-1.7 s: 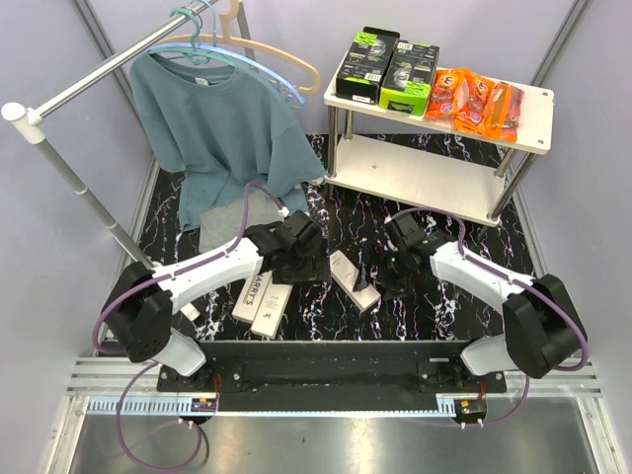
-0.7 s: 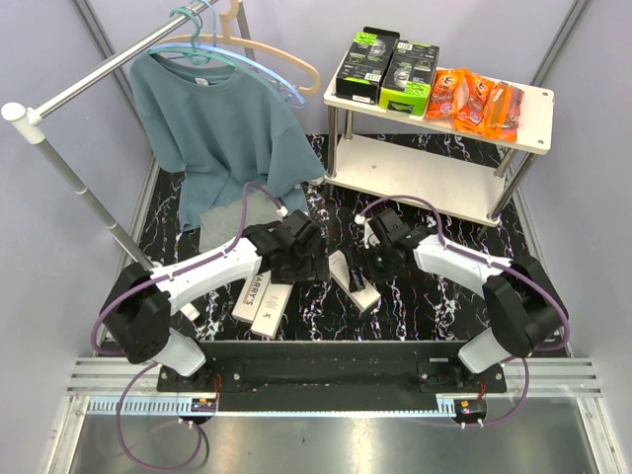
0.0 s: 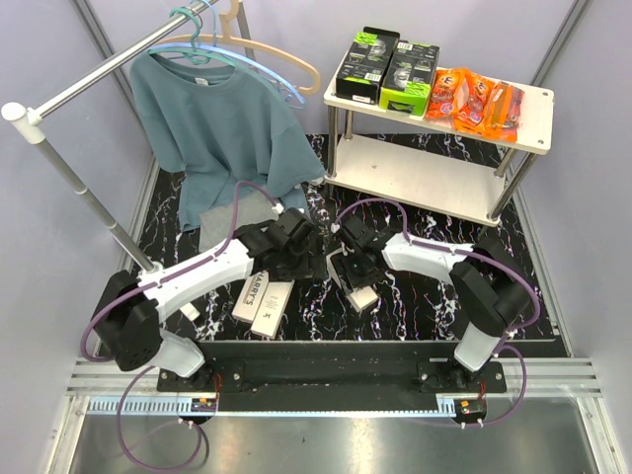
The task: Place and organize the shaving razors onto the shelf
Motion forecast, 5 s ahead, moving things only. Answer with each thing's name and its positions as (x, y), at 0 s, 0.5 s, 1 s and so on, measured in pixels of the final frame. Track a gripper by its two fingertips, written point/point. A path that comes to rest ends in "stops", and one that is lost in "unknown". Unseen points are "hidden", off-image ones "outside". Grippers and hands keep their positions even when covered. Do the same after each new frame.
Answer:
white razor box with H logo: (353, 279) (345, 288) (338, 296) (338, 297) (342, 299) (343, 298) (341, 294) (339, 293) (338, 294) (330, 300) (329, 301)
robot's left gripper: (292, 279)/(326, 275) (286, 281)/(317, 272) (304, 284)/(327, 272) (320, 276)/(329, 269) (330, 270)/(336, 267) (337, 270)/(339, 271) (333, 263)/(333, 264) (331, 261)/(331, 262) (330, 263)/(332, 265) (276, 259)/(300, 253) (233, 276)/(265, 262)
robot's right gripper: (346, 294)/(364, 286) (342, 298)/(360, 290) (332, 311)/(351, 302) (328, 311)/(346, 304) (323, 306)/(352, 296) (343, 311)/(369, 302) (344, 328)/(358, 322) (352, 325)/(362, 321) (352, 324)/(359, 321) stops

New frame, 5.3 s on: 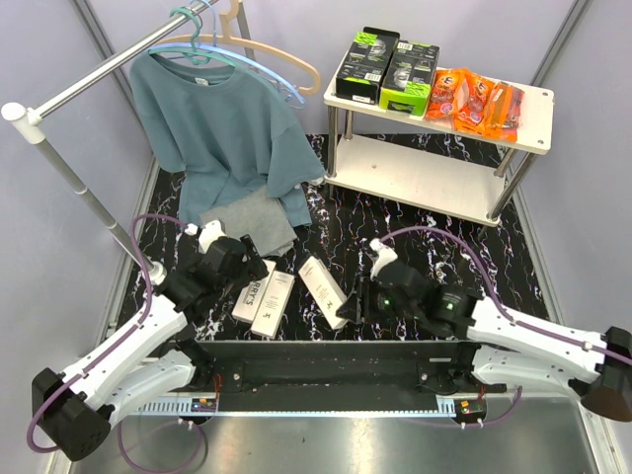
white razor box with H logo: (324, 292) (339, 232) (355, 188) (369, 163) (369, 144) (363, 146) (358, 147) (354, 150) (354, 153) stops
robot's right gripper: (340, 312)/(349, 311) (345, 246)/(352, 250) (364, 205)/(365, 211) (373, 183)/(373, 190) (371, 163)/(372, 170) (373, 159)/(374, 167) (359, 162)/(361, 171) (349, 163)/(352, 171) (349, 169)/(351, 177) (347, 164)/(355, 183) (353, 179)/(365, 202)

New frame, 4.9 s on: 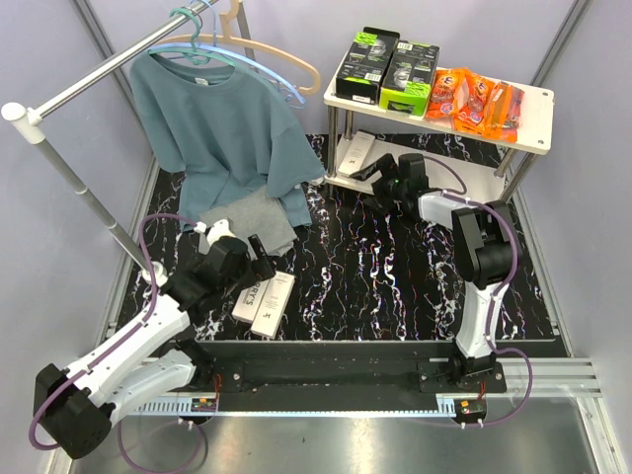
white razor box with H logo: (273, 304) (273, 304) (273, 305) (277, 307) (281, 310) (286, 312) (289, 314) (290, 313) (292, 289) (295, 270) (297, 267)
robot's left gripper: (242, 277)/(273, 265) (249, 287)/(281, 278) (260, 291)/(291, 284) (271, 291)/(303, 287) (277, 294)/(310, 295) (281, 297)/(311, 302) (288, 297)/(306, 302) (287, 295)/(306, 299) (293, 274)/(312, 276) (285, 248)/(302, 243) (291, 252)/(307, 246)
robot's right gripper: (353, 177)/(364, 200) (358, 173)/(373, 195) (364, 197)/(379, 219) (371, 202)/(385, 223) (377, 223)/(390, 245) (378, 228)/(390, 250) (378, 230)/(390, 253) (379, 230)/(391, 252) (359, 240)/(377, 258) (313, 273)/(338, 281) (293, 279)/(317, 285)

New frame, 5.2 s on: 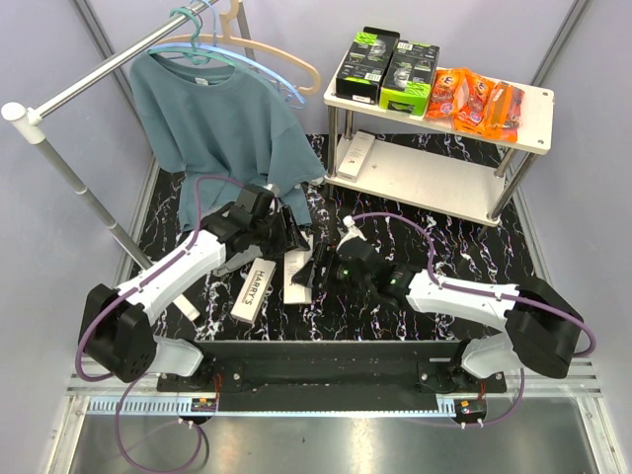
white razor box with H logo: (298, 269) (297, 266) (296, 266) (296, 267) (300, 268) (322, 250) (358, 214) (374, 187) (381, 173) (381, 161) (378, 160)
robot's left gripper: (292, 253)/(308, 247) (290, 250)/(306, 243) (285, 251)/(313, 239) (260, 249)/(292, 239) (230, 251)/(265, 242) (228, 258)/(263, 249) (228, 263)/(263, 254) stops
robot's right gripper: (294, 278)/(314, 283) (297, 278)/(303, 279) (298, 279)/(303, 281) (298, 280)/(303, 281) (300, 283)/(305, 285) (320, 266)/(325, 269) (365, 216)/(368, 220) (380, 192)/(382, 197) (382, 181)/(384, 186) (382, 169)/(383, 174) (380, 168)/(382, 173)

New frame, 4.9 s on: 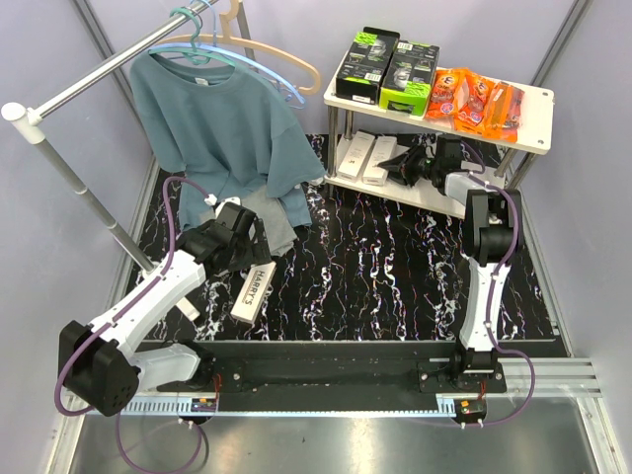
white Harry's razor box: (254, 290) (254, 290) (254, 290) (254, 290) (254, 290) (254, 290) (257, 292) (268, 280) (289, 265) (301, 258) (309, 252)
robot's left gripper: (229, 265)/(264, 257) (230, 266)/(265, 259) (231, 266)/(265, 259) (231, 267)/(266, 260) (236, 278)/(271, 277) (243, 283)/(276, 284) (251, 285)/(268, 286) (258, 280)/(275, 279) (282, 262)/(297, 258) (302, 248)/(315, 241) (304, 249)/(317, 242)
robot's right gripper: (380, 168)/(382, 173) (375, 167)/(378, 174) (372, 158)/(380, 177) (380, 161)/(394, 182) (381, 174)/(395, 195) (370, 206)/(385, 226) (372, 214)/(388, 233) (375, 219)/(391, 237) (354, 238)/(374, 251) (317, 271)/(341, 277) (307, 272)/(324, 277)

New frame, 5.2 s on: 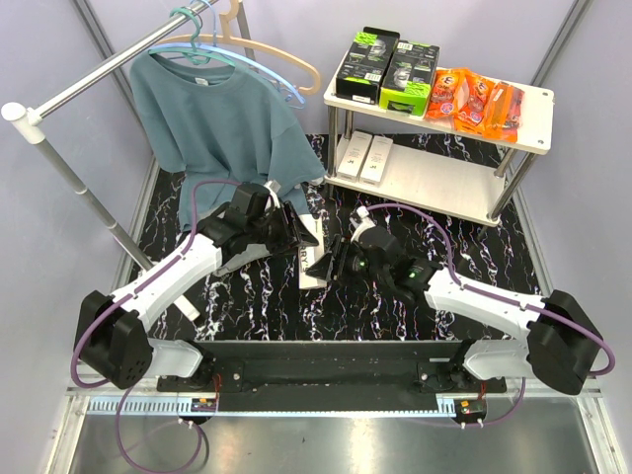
white Harry's razor box: (312, 251) (311, 252) (311, 253) (312, 256) (325, 242) (347, 218) (377, 189) (394, 167) (400, 161) stops
robot's left gripper: (304, 249)/(317, 242) (302, 250)/(318, 241) (290, 250)/(317, 238) (243, 250)/(277, 241) (224, 254)/(261, 247) (224, 258)/(261, 252) (227, 260)/(263, 253) (228, 262)/(264, 256) stops
robot's right gripper: (308, 272)/(320, 275) (309, 273)/(318, 275) (310, 273)/(318, 275) (311, 275)/(319, 278) (314, 278)/(322, 280) (341, 240)/(348, 245) (377, 207)/(380, 214) (397, 176)/(399, 184) (402, 174)/(403, 181) stops

